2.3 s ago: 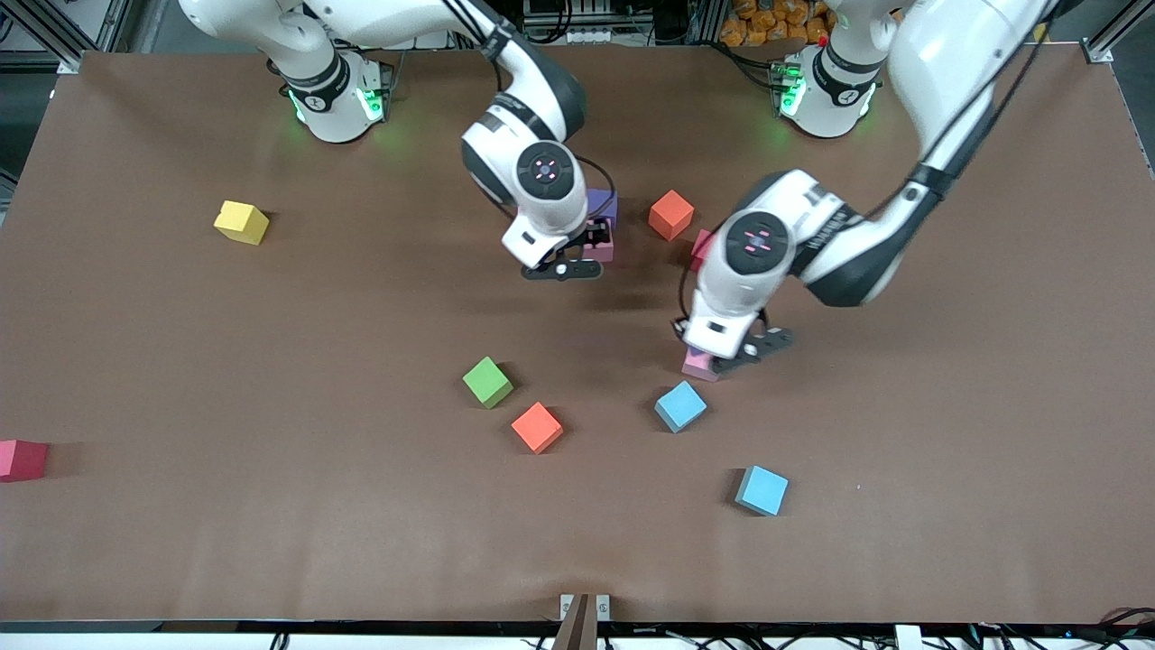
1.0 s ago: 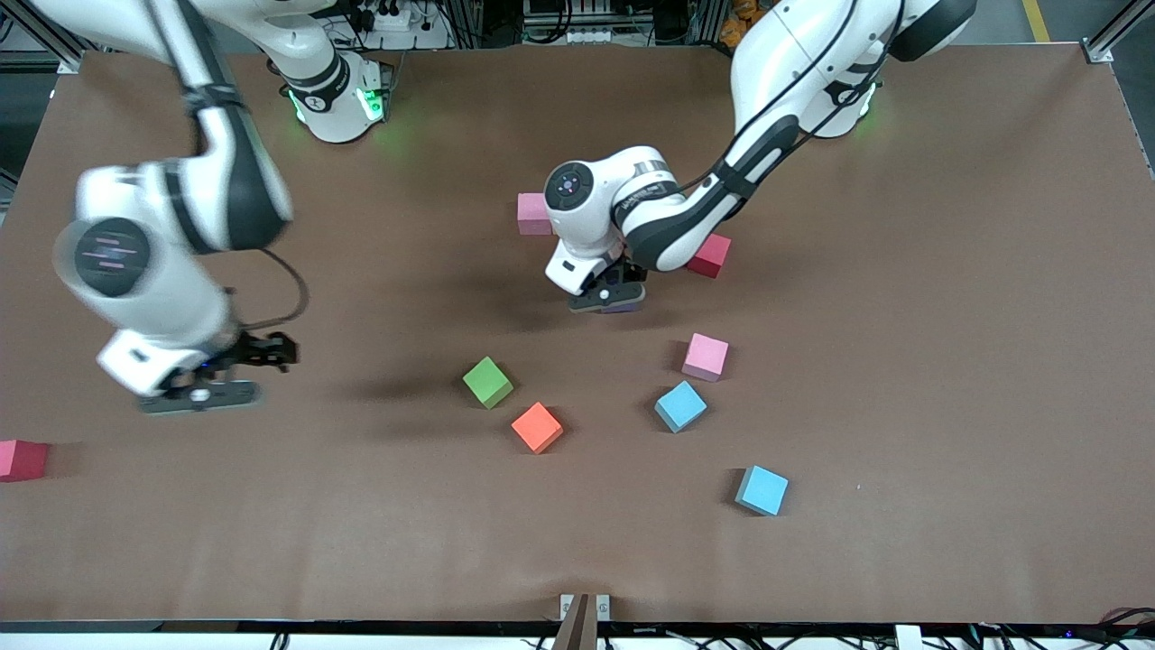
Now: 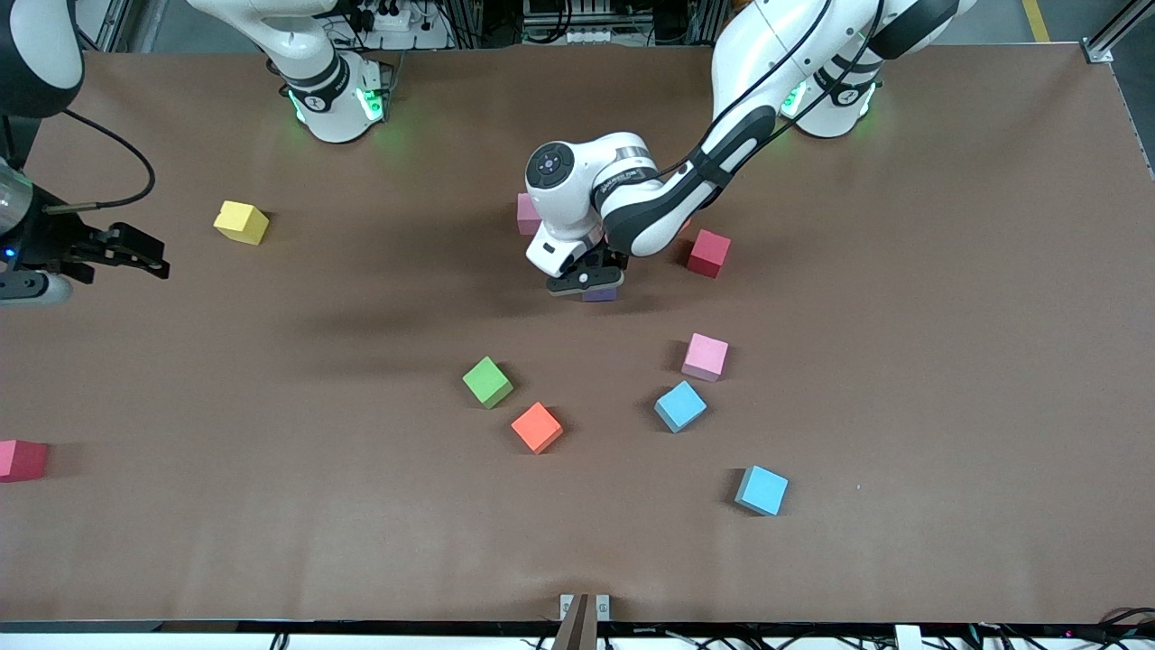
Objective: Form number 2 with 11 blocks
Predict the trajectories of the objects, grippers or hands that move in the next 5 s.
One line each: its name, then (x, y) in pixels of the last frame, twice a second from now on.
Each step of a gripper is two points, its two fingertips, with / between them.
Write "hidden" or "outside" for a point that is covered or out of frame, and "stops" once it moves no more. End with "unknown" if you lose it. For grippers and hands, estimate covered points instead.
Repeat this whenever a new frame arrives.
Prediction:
robot's left gripper: (584, 281)/(611, 276) (584, 280)/(612, 276) (583, 278)/(609, 273) (582, 277)/(609, 272) (582, 275)/(609, 271) (582, 274)/(609, 270) (582, 272)/(609, 268) (579, 269)/(622, 260) (572, 273)/(615, 262) (569, 286)/(615, 271) (672, 371)/(715, 341)
robot's right gripper: (97, 277)/(166, 272) (87, 258)/(158, 253) (91, 266)/(162, 263) (78, 269)/(151, 266) (82, 273)/(154, 270) (80, 273)/(153, 270) (86, 277)/(158, 273) (77, 274)/(151, 270) stops

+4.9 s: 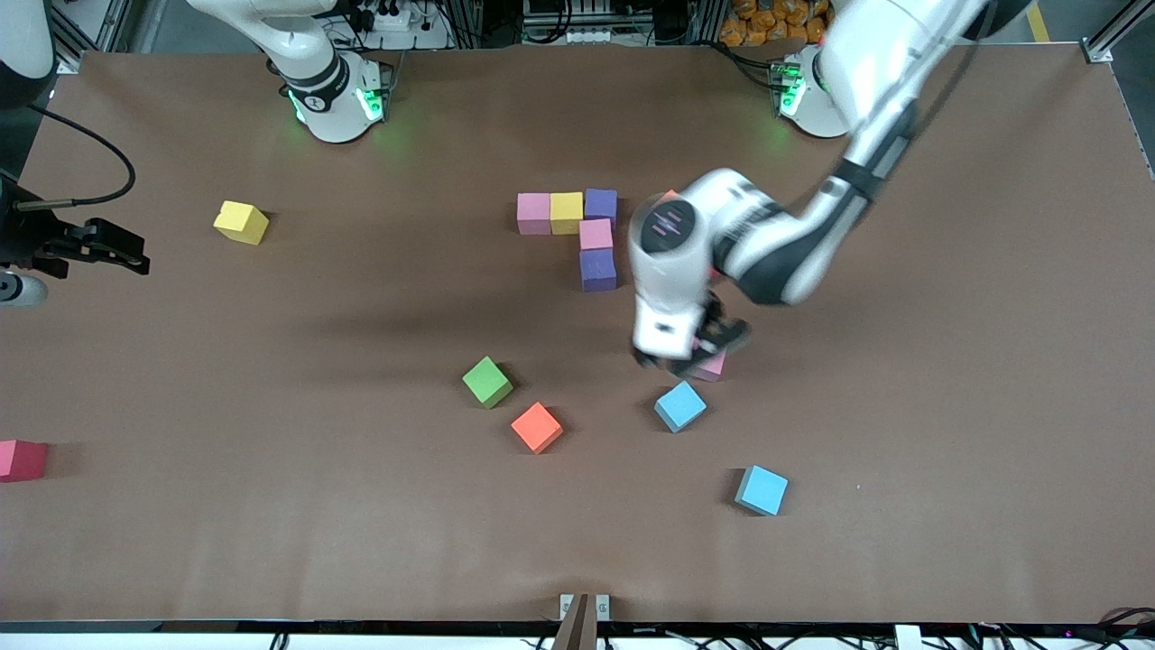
robot's left gripper: (656, 361)/(700, 333) (743, 413)/(775, 373) (788, 456)/(810, 411) (791, 488)/(807, 441) (763, 490)/(779, 444) (727, 427)/(745, 381) (705, 391)/(719, 345) (706, 367)/(718, 322) (704, 373)/(713, 328) (702, 373)/(711, 330) (701, 369)/(707, 341)

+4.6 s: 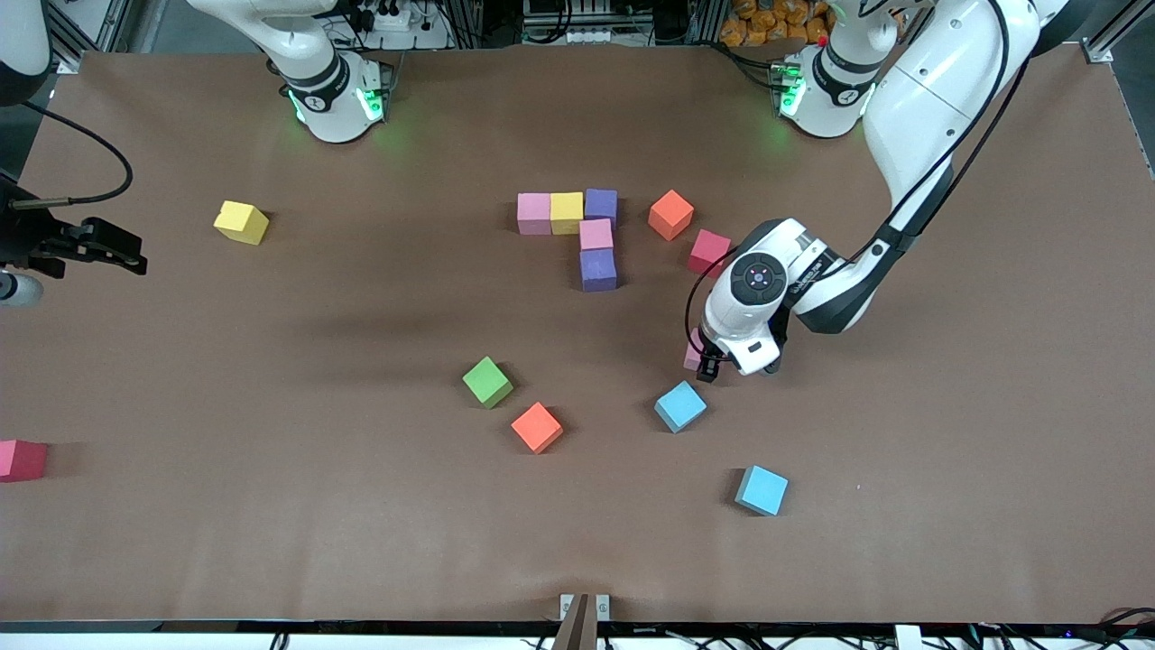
pink block: (706, 352) (701, 350) (644, 317) (584, 281) (546, 260) (549, 264) (552, 268) (556, 268) stops
robot's left gripper: (703, 371)/(711, 333) (698, 369)/(704, 341) (647, 338)/(649, 308) (563, 280)/(565, 251) (552, 285)/(552, 258) (563, 298)/(561, 271) (555, 285)/(554, 258) (558, 283)/(557, 256) stops

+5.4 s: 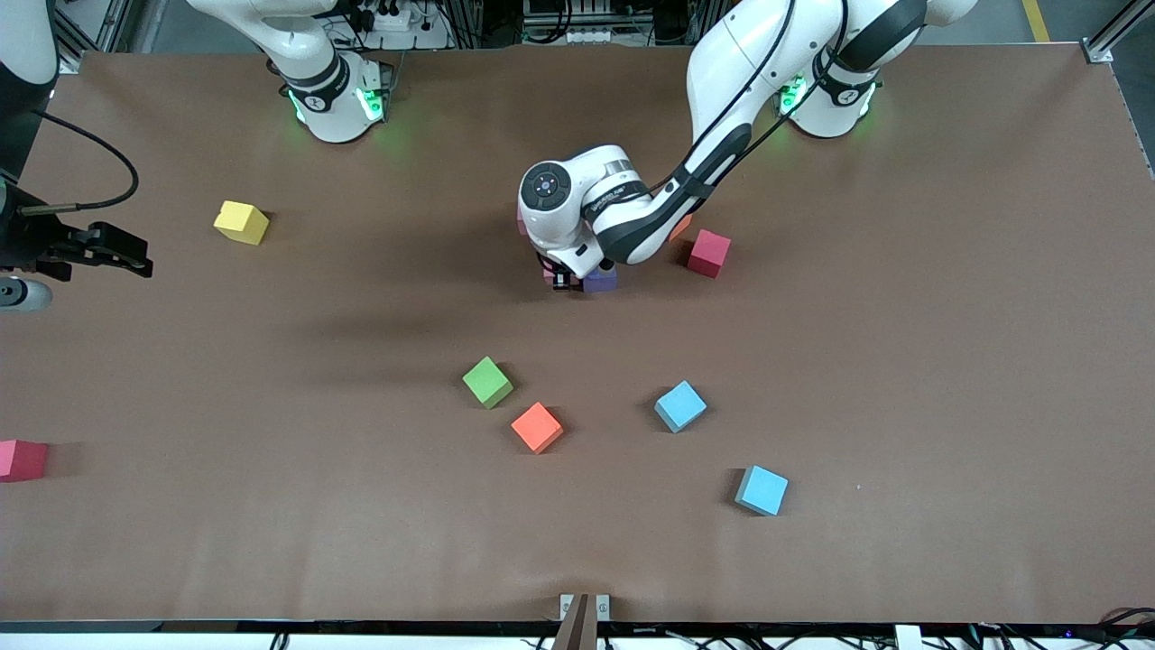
robot's left gripper: (564, 282)/(563, 255) (566, 285)/(566, 258) (567, 288)/(566, 254) (563, 289)/(562, 247) (557, 283)/(557, 239) (592, 323)/(600, 275) (666, 394)/(688, 348) (753, 439)/(769, 391) (790, 468)/(803, 419) (772, 471)/(786, 423) (759, 495)/(772, 449)
robot's right gripper: (73, 274)/(148, 270) (73, 274)/(148, 270) (73, 274)/(148, 270) (73, 274)/(148, 270) (73, 274)/(148, 270) (76, 274)/(150, 270) (122, 282)/(190, 276) (283, 326)/(344, 316) (384, 338)/(437, 321) (439, 360)/(486, 341) (468, 376)/(514, 355)

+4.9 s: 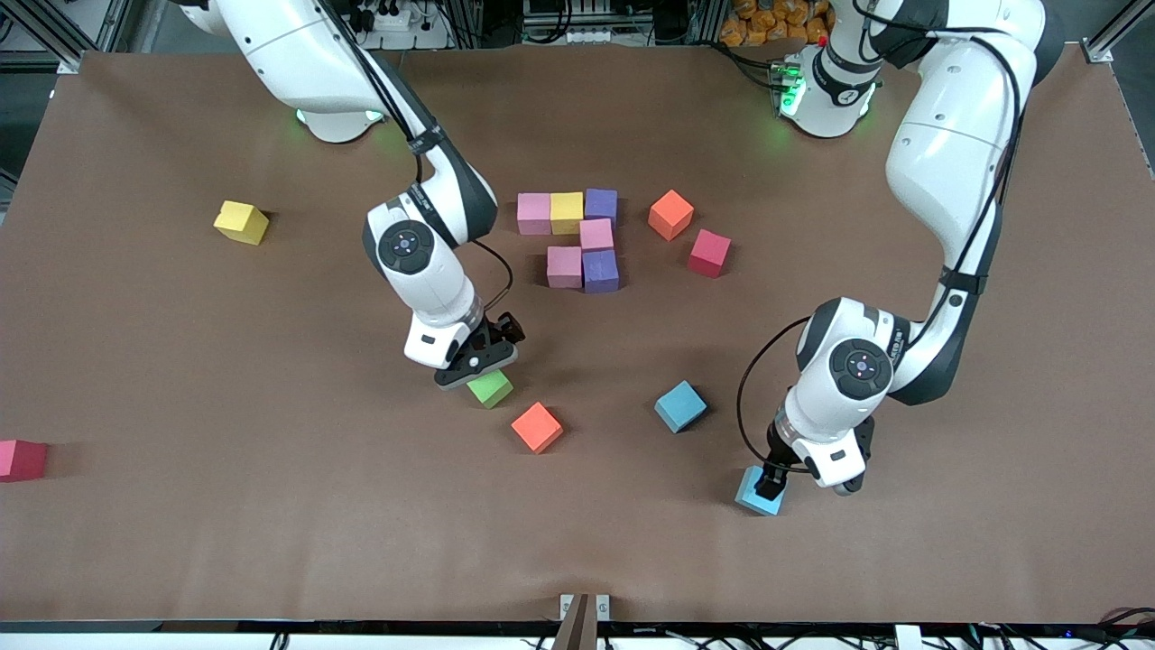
green block: (487, 381) (487, 381) (487, 381) (489, 381) (489, 381) (489, 381) (489, 381) (491, 379) (488, 378) (473, 340) hidden
light blue block: (762, 489) (762, 489) (761, 489) (760, 489) (761, 485) (762, 482) (763, 473) (770, 453) (775, 436) (762, 418) (743, 404)
robot's left gripper: (761, 491)/(774, 444) (755, 512)/(769, 469) (762, 515)/(778, 474) (759, 517)/(777, 477) (758, 518)/(776, 479) (759, 514)/(775, 487) (762, 496)/(781, 468) (768, 475)/(787, 451) (776, 459)/(796, 434) (761, 436)/(781, 410) (740, 426)/(762, 404)
robot's right gripper: (466, 374)/(512, 353) (464, 394)/(509, 371) (453, 403)/(498, 381) (458, 399)/(503, 378) (460, 399)/(505, 377) (464, 393)/(509, 371) (465, 391)/(509, 369) (476, 387)/(503, 373) (474, 386)/(499, 368) (467, 349)/(485, 325) (468, 315)/(476, 287)

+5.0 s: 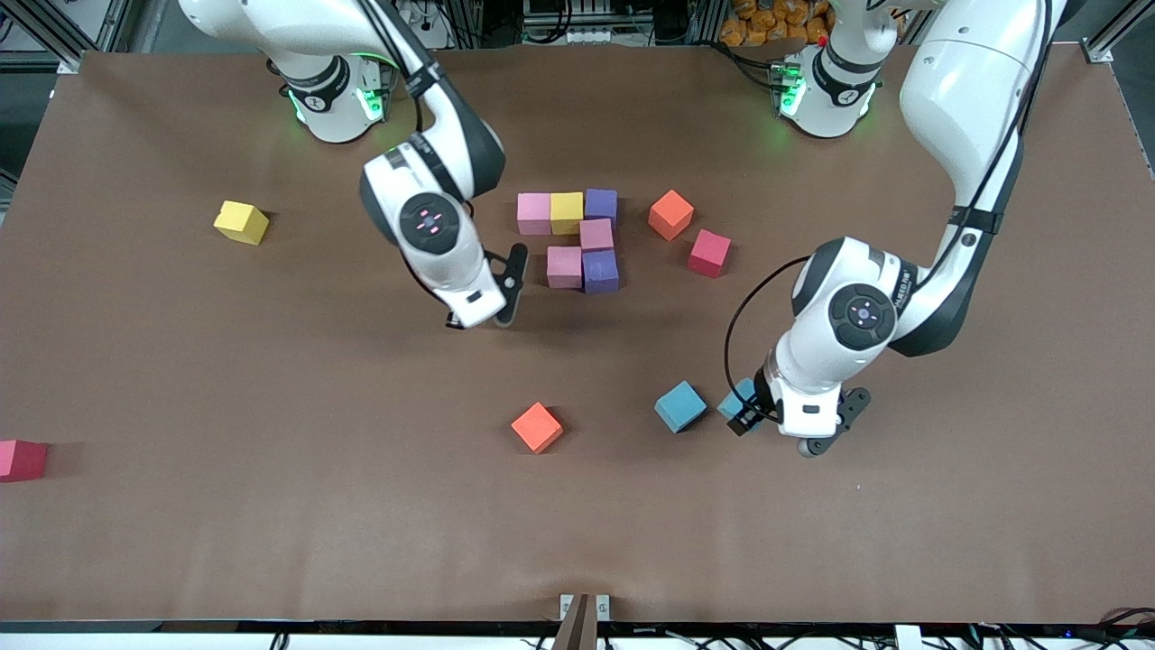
green block: hidden (507, 287) (510, 282) (523, 271) stops
robot's left gripper: (739, 425)/(762, 403) (709, 414)/(735, 395) stops
robot's right gripper: (469, 314)/(476, 286) (509, 295)/(509, 269) (512, 291)/(512, 266) (523, 280)/(523, 255) (530, 276)/(530, 252) stops

